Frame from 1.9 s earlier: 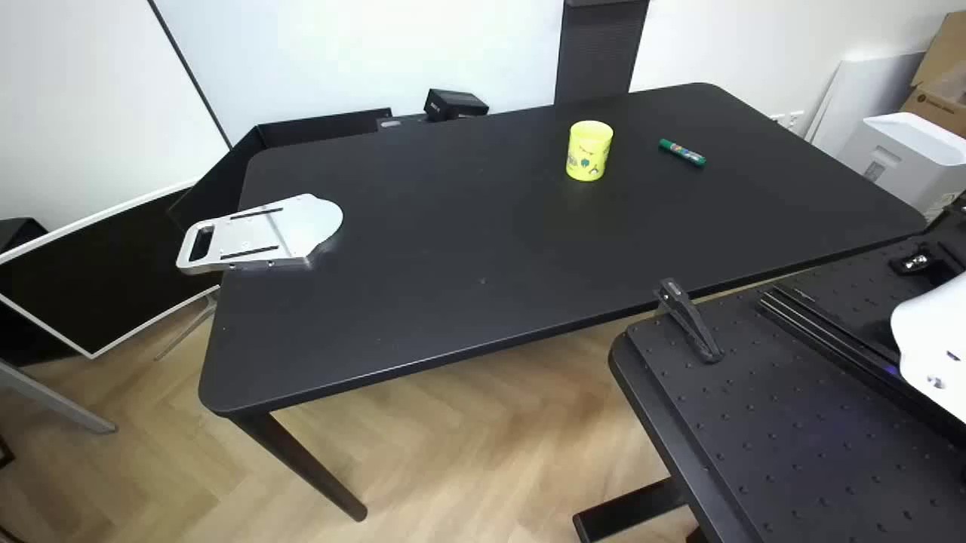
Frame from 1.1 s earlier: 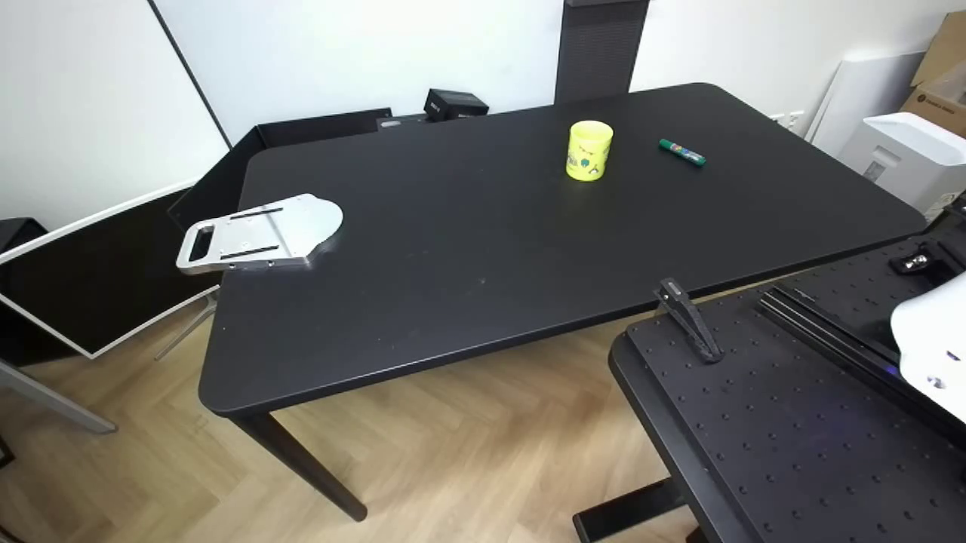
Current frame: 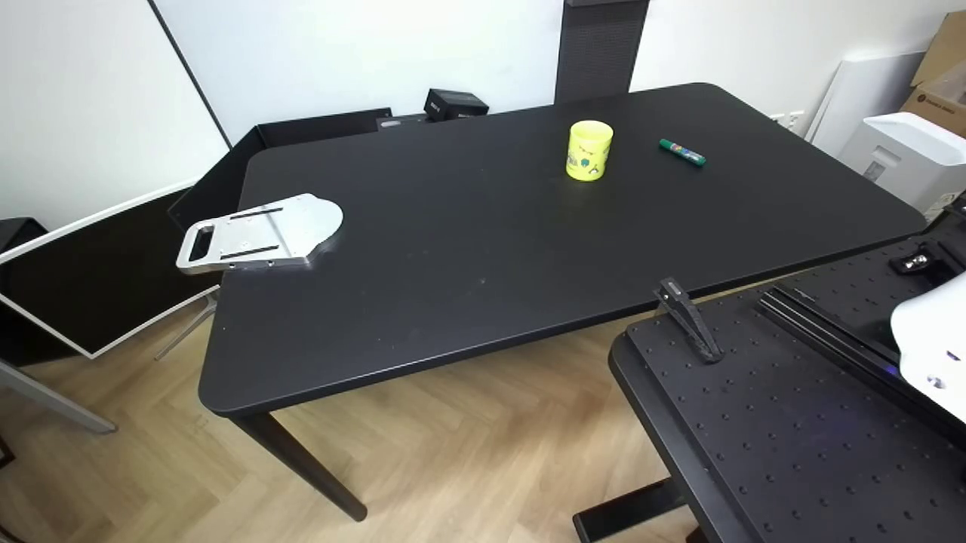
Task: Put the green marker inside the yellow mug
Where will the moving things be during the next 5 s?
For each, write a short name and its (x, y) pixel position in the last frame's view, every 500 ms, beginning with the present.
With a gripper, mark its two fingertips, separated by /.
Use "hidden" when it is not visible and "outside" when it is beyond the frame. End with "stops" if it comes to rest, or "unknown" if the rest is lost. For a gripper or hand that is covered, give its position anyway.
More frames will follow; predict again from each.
gripper: outside outside outside outside outside outside outside (724, 28)/(697, 39) (719, 36)/(692, 46) (716, 39)/(689, 49) (695, 72)/(670, 84)

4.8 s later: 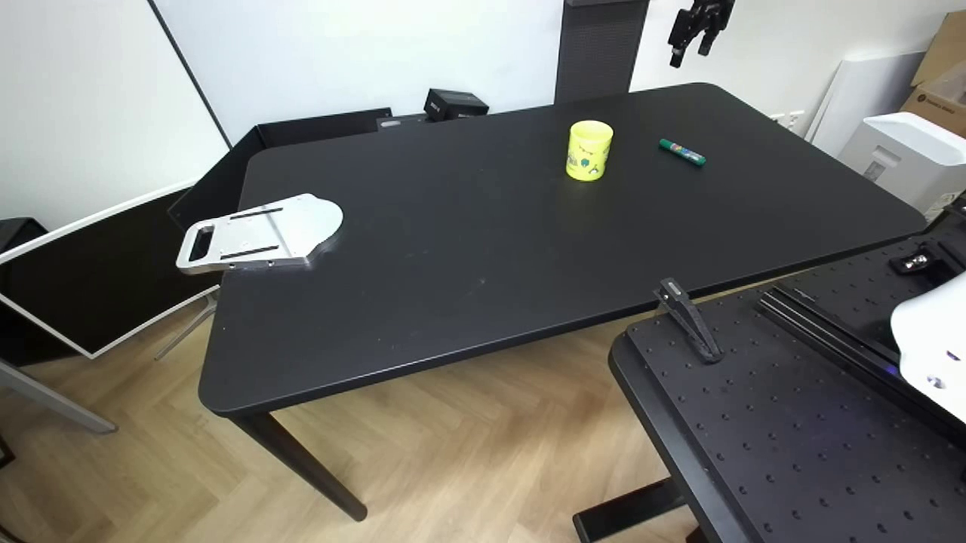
green marker: (682, 152) (682, 152) (682, 152) (682, 152) (680, 153) (676, 154) (673, 155) (674, 153) (682, 133) (668, 96) (638, 83)
gripper: (701, 55)/(676, 66) (693, 99)/(669, 110) (688, 127)/(664, 139) (679, 141)/(665, 148) (678, 135)/(675, 137) (678, 136)/(664, 142) (674, 147)/(658, 154) (668, 152)/(662, 154) (676, 132)/(669, 134) (661, 92)/(654, 94) (628, 79)/(621, 82)

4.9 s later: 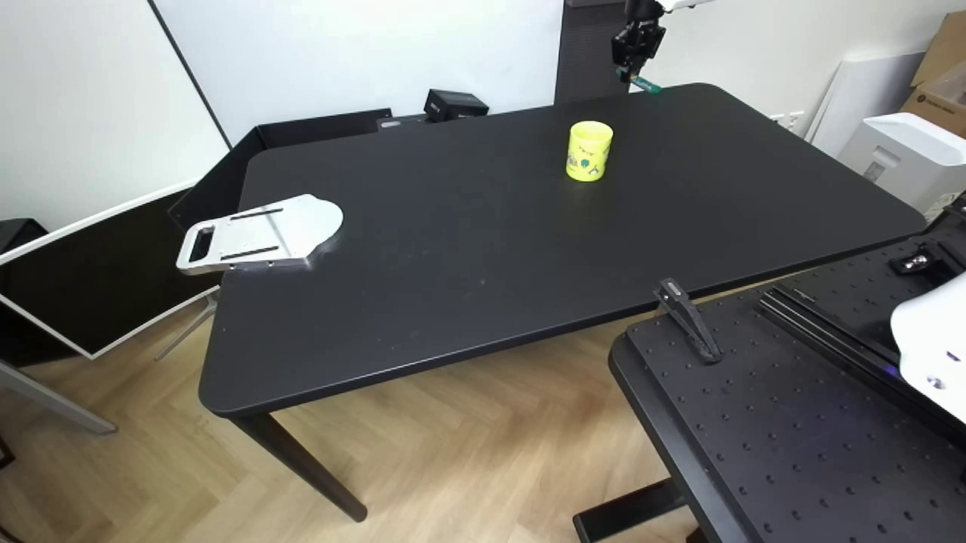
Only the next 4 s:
green marker: (640, 83) (626, 86) (609, 86) (586, 90) (573, 99) (574, 107) (584, 118) (590, 133) (591, 142)
gripper: (632, 79)/(625, 82) (611, 84)/(605, 86) (603, 86)/(597, 88) (580, 87)/(573, 89) (563, 92)/(556, 95) (567, 97)/(560, 99) (578, 106)/(571, 108) (589, 113)/(576, 117) (598, 104)/(572, 112)

